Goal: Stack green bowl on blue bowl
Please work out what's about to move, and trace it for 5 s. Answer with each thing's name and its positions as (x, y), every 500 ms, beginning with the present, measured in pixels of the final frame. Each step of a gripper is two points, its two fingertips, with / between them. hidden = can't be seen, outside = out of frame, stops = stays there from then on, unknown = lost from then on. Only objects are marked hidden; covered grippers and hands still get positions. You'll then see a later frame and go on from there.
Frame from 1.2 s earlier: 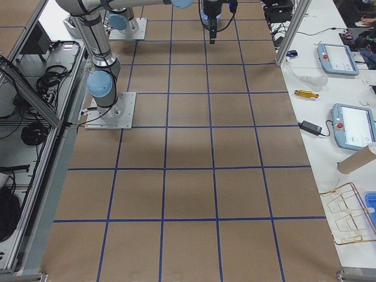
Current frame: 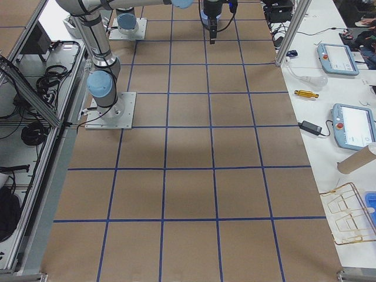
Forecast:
robot's left gripper: outside outside outside outside outside outside outside outside outside outside (204, 6)/(204, 6)

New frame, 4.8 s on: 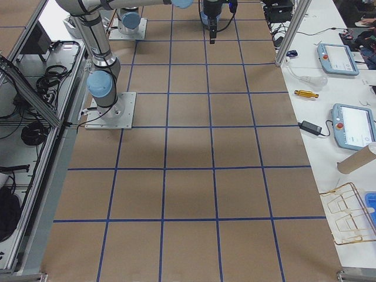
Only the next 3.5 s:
robot's left gripper: (205, 3)/(204, 3) (202, 9)/(202, 9) (205, 8)/(199, 8) outside outside outside outside outside

